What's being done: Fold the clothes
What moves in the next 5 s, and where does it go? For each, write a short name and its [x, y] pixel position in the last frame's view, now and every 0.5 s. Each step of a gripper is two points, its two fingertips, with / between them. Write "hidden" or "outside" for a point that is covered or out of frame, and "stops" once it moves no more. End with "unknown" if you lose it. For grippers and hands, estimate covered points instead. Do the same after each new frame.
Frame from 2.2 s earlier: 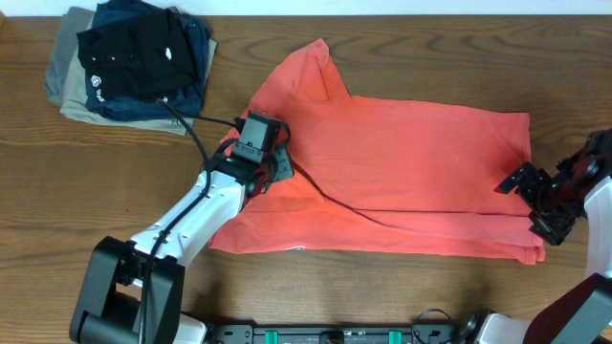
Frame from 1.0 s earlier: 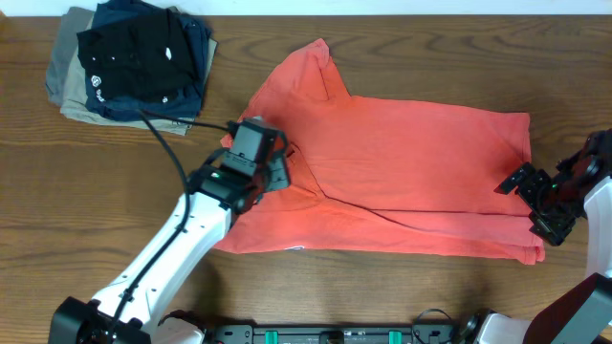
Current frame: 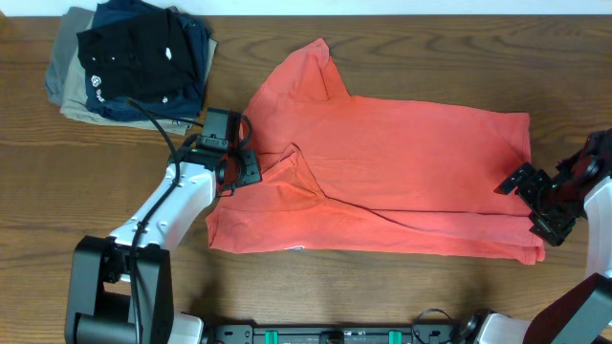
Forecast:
robot's left gripper: [237, 173]/[257, 168] [243, 171]/[252, 169] [250, 147]/[251, 147] [231, 135]/[268, 127] [248, 172]/[276, 161] [279, 182]/[306, 172] [288, 176]/[302, 171] [291, 163]/[304, 158] [267, 155]/[306, 145] [241, 194]/[284, 182] [242, 208]/[283, 196]
robot's right gripper: [498, 191]/[530, 227] [498, 191]/[531, 227] [499, 191]/[531, 227] [499, 191]/[531, 227] [499, 190]/[532, 226] [492, 200]/[524, 236] [492, 200]/[524, 236] [492, 200]/[524, 235] [491, 210]/[524, 246] [530, 224]/[556, 268] [538, 222]/[555, 253]

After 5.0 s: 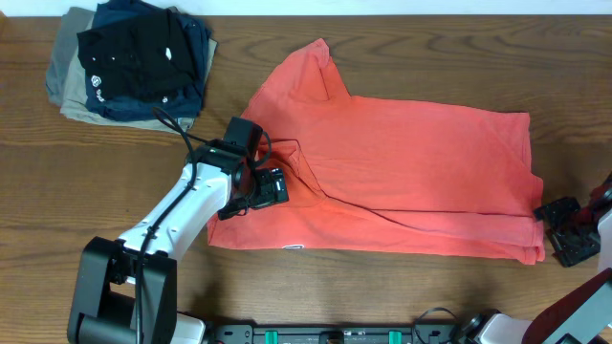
robot's right gripper: [538, 222]/[555, 253] [532, 228]/[544, 252] [534, 221]/[546, 244] [521, 221]/[533, 242] [526, 227]/[541, 250] [527, 229]/[543, 253] [528, 238]/[535, 249] [531, 237]/[531, 237] [539, 216]/[539, 216] [543, 197]/[543, 197] [537, 168]/[558, 203]

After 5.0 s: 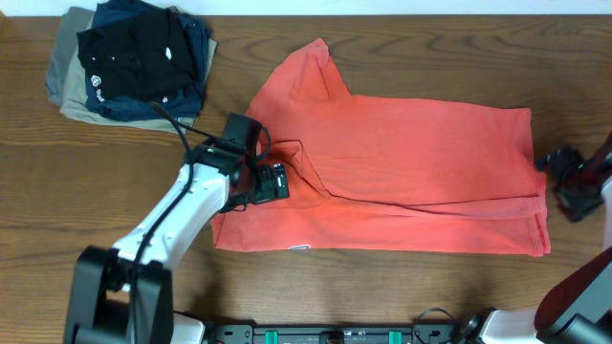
red t-shirt: [371, 166] [371, 166] [371, 166] [371, 166] [371, 166] [371, 165] [372, 164] [367, 166] [362, 169] stops
robot's left gripper: [243, 199]/[285, 190] [285, 207]/[304, 205] [296, 222]/[302, 221] [294, 224]/[301, 223] [294, 224]/[301, 223] [294, 224]/[301, 223] [294, 224]/[301, 223] [279, 223]/[287, 222] [226, 219]/[232, 217] [205, 214]/[212, 211] [203, 213]/[210, 210]
robot's right gripper: [537, 168]/[558, 203] [481, 179]/[500, 196] [417, 202]/[422, 204] [398, 219]/[402, 220] [404, 221]/[409, 222] [404, 219]/[407, 219] [413, 206]/[419, 209] [437, 204]/[455, 212] [448, 205]/[481, 220] [486, 192]/[519, 210] [485, 235]/[485, 235]

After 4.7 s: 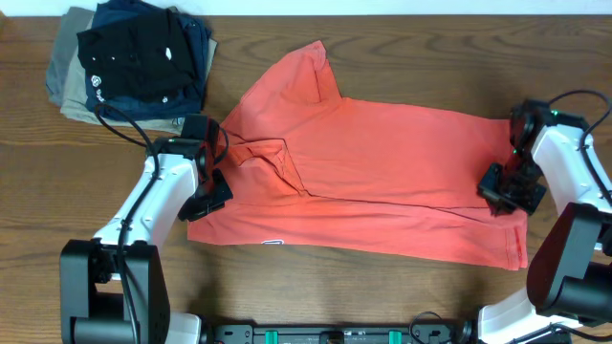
robot's left gripper: [204, 211]/[210, 208] [203, 213]/[210, 210] [203, 213]/[210, 210] [203, 213]/[210, 210] [219, 207]/[220, 207] [282, 221]/[283, 221] [287, 230]/[288, 230] [287, 229]/[288, 229] [286, 228]/[287, 228] [279, 216]/[280, 216] [267, 219]/[271, 218]
robot's right gripper: [496, 214]/[496, 214] [483, 231]/[485, 232] [478, 217]/[481, 219] [482, 192]/[487, 195] [490, 191]/[490, 191] [417, 223]/[420, 223] [414, 221]/[414, 221] [418, 215]/[419, 215] [421, 193]/[423, 194] [452, 189]/[462, 193] [453, 219]/[454, 219]

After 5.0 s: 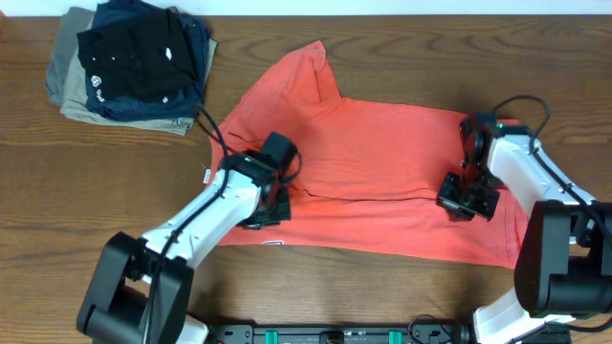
red t-shirt: [359, 170] [359, 171] [360, 177] [369, 187] [372, 189] [369, 193] [360, 201] stops
robot's left gripper: [267, 219]/[271, 218] [238, 227]/[241, 226] [231, 247]/[232, 247] [219, 256]/[220, 256] [248, 203]/[249, 203] [256, 213]/[257, 213] [232, 248]/[233, 248] [224, 250]/[225, 249] [215, 175]/[256, 166] [243, 85]/[281, 89] [251, 87]/[285, 95]
robot's right gripper: [453, 219]/[454, 219] [458, 235]/[459, 235] [461, 245]/[461, 245] [477, 261]/[477, 261] [488, 242]/[488, 242] [485, 240]/[485, 240] [485, 241]/[485, 241] [486, 239]/[486, 239] [486, 166]/[528, 196] [477, 168]/[520, 193] [468, 168]/[512, 190]

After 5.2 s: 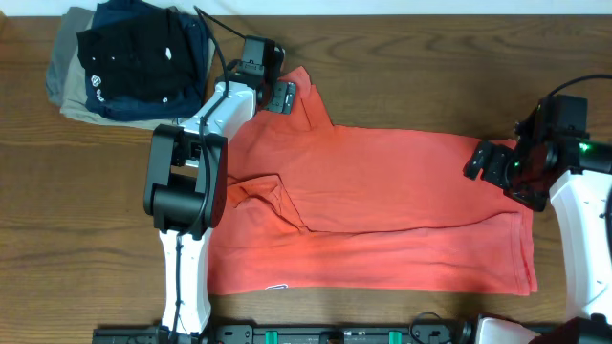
red t-shirt: [356, 204] [356, 204] [356, 204] [356, 204] [356, 204] [356, 207] [358, 213] [361, 220] [362, 231] [362, 239] [361, 244]
robot's left gripper: [253, 89]/[286, 96] [266, 93]/[273, 95] [265, 95]/[272, 97] [265, 95]/[272, 97] [267, 97]/[270, 97] [260, 94]/[261, 95] [249, 115]/[250, 115] [238, 151]/[239, 151] [233, 172]/[234, 172] [224, 211]/[225, 211] [221, 229]/[222, 229]
robot's right gripper: [467, 168]/[511, 190] [489, 149]/[533, 173] [502, 145]/[538, 169] [496, 145]/[525, 162] [506, 153]/[512, 156] [514, 154]/[514, 154] [522, 172]/[522, 172] [536, 169]/[536, 169] [537, 183]/[537, 183] [532, 203]/[532, 203] [522, 218]/[522, 218]

